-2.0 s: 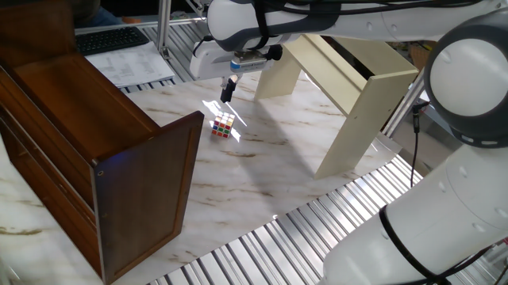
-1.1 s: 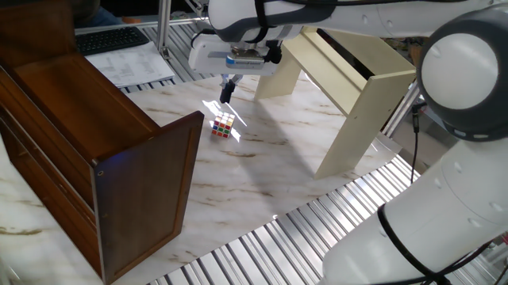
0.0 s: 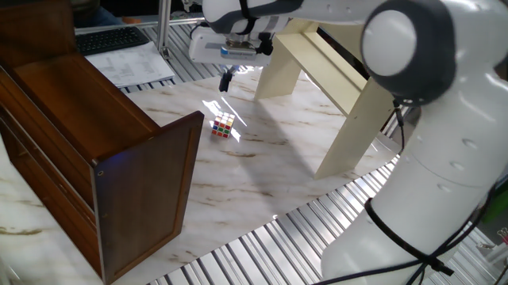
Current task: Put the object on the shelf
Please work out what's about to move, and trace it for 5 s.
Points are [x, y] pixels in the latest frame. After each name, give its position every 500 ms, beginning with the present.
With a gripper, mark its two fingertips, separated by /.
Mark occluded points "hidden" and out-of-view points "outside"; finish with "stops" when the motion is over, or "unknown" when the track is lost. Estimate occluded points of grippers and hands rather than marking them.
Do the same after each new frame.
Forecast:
gripper: [224, 92]/[224, 92] [223, 87]/[223, 87] [223, 86]/[223, 86] [223, 87]/[223, 87] [224, 87]/[224, 87] [224, 92]/[224, 92] [223, 101]/[223, 101] [219, 107]/[219, 107] [219, 107]/[219, 107] [219, 107]/[219, 107] [231, 111]/[204, 105]

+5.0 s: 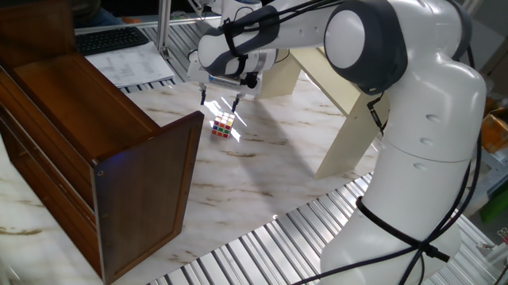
Rubik's cube: [223, 125] [223, 125] [223, 125] [223, 125] [223, 125] [222, 125] [221, 125] [221, 124] [220, 124] [221, 118] [223, 112]
gripper: [225, 109]/[212, 106] [234, 115]/[207, 110] [235, 117]/[209, 112] [235, 119]/[209, 114] [234, 122]/[208, 116] [233, 124]/[208, 118] [233, 124]/[208, 118] [233, 124]/[208, 118] [233, 124]/[208, 118] [229, 120]/[214, 117] [233, 110]/[217, 106]

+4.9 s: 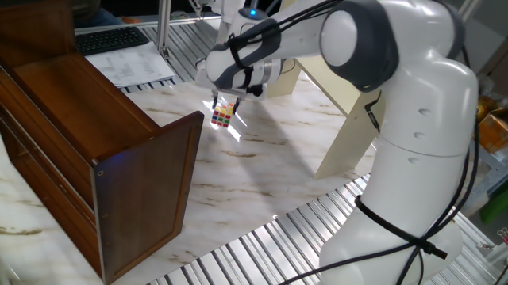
Rubik's cube: [222, 115] [226, 101] [227, 93] [228, 88] [229, 82] [229, 82] [229, 82] [233, 74] [245, 60] [259, 48] [273, 41]
gripper: [232, 112]/[216, 109] [234, 101]/[218, 98] [237, 90]/[220, 86] [238, 87]/[221, 84] [239, 79]/[221, 76] [239, 78]/[221, 75] [239, 79]/[221, 75] [240, 76]/[223, 72] [252, 59]/[234, 55] [268, 45]/[249, 42] [288, 34]/[270, 32]

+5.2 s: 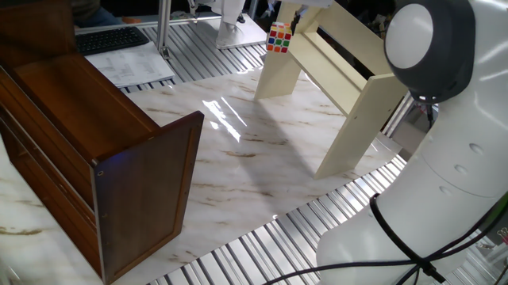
Rubik's cube: [279, 38] [279, 38] [279, 37] [295, 36] [309, 33] [318, 33] [321, 33] [321, 33] [321, 33] [326, 35] [334, 40]
gripper: [289, 34]/[270, 32] [289, 35]/[270, 31] [290, 34]/[271, 31] [303, 32]/[285, 29] [319, 30]/[301, 28] [328, 29]/[312, 28] [329, 29]/[314, 29] [329, 30]/[313, 29] [330, 30]/[313, 29] [336, 31]/[319, 29] [342, 38]/[326, 37]

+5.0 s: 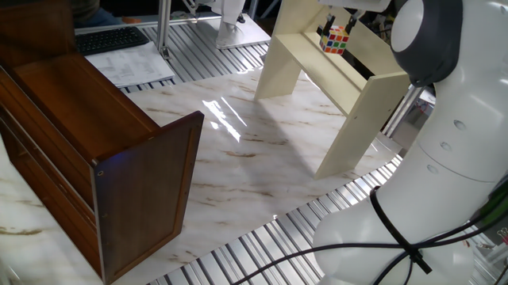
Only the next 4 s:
Rubik's cube: [334, 40] [332, 44] [332, 45] [332, 45] [331, 51] [329, 61] stops

